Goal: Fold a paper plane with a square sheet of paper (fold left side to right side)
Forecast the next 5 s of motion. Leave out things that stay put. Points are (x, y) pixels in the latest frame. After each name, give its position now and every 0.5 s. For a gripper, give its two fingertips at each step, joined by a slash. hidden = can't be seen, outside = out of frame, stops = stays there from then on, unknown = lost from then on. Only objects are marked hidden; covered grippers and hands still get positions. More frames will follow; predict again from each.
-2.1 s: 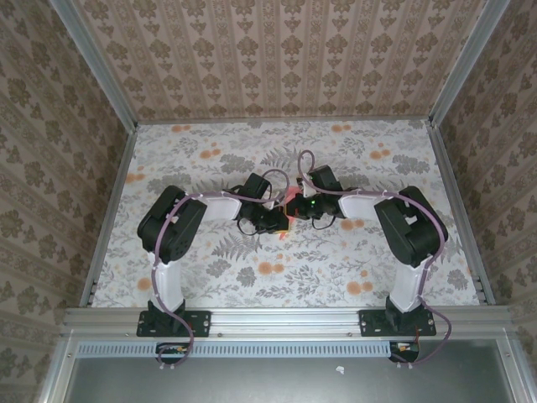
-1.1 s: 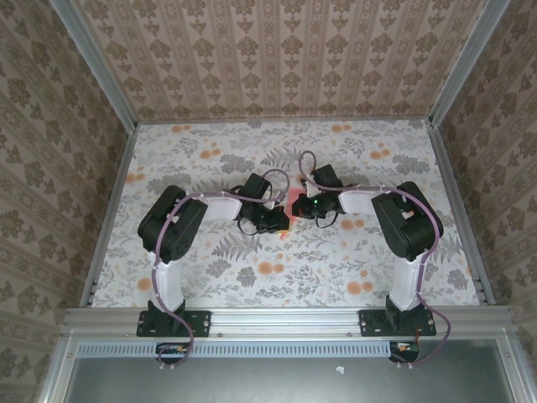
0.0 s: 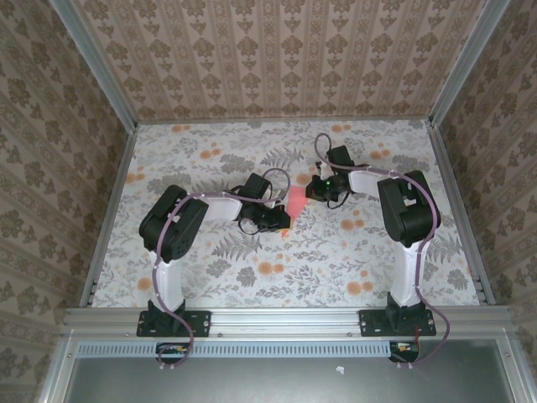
robot's right gripper: (307, 196)/(308, 196) (310, 190)/(310, 190) (315, 183)/(316, 183) (322, 179)/(322, 179) (296, 202)/(296, 202) stops

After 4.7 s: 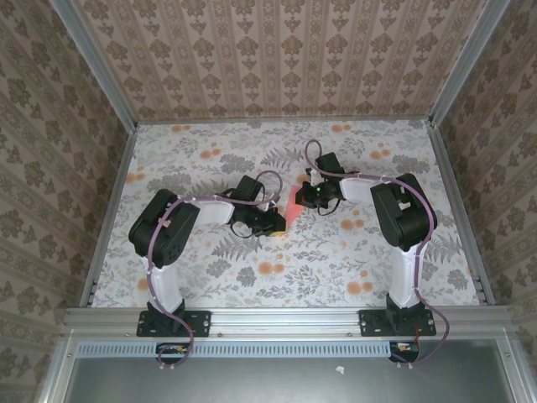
pink paper plane: (294, 204) (294, 204) (294, 205) (294, 205) (294, 205) (293, 203) (291, 208) (290, 212) stops
robot's left gripper: (285, 232)/(286, 231) (284, 235)/(284, 235) (278, 242)/(279, 241) (253, 207)/(260, 205) (238, 203)/(246, 200) (236, 203)/(244, 200) (232, 202)/(241, 198) (224, 198)/(238, 193) (221, 200)/(235, 194) stops
robot's right gripper: (297, 203)/(297, 203) (297, 203)/(297, 203) (297, 201)/(297, 201) (305, 179)/(318, 181) (288, 208)/(303, 209) (297, 206)/(297, 206) (301, 216)/(301, 216) (300, 219)/(311, 218) (292, 232)/(302, 229) (291, 230)/(300, 228) (291, 226)/(301, 223)

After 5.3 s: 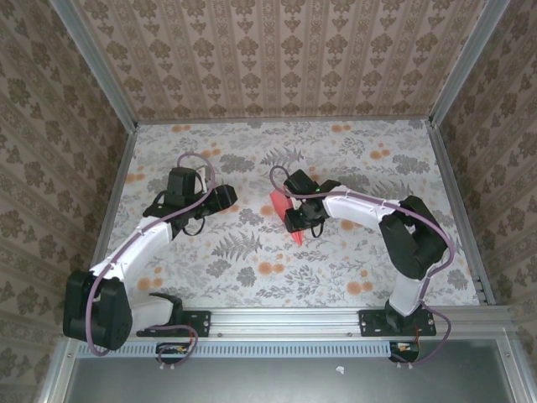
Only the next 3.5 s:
pink paper plane: (286, 213) (285, 211) (292, 196) (298, 181) stops
robot's left gripper: (219, 201)/(234, 195) (218, 201)/(233, 194) (212, 194)/(235, 191) (210, 192)/(234, 191) (205, 191)/(230, 189) (178, 188)/(203, 179) (141, 209)/(171, 200) (155, 198)/(184, 195)
robot's right gripper: (291, 227)/(301, 224) (293, 226)/(296, 225) (296, 193)/(296, 192) (301, 196)/(302, 196) (298, 197)/(304, 197) (311, 188)/(333, 185) (362, 198)/(393, 201) (361, 189)/(390, 190)

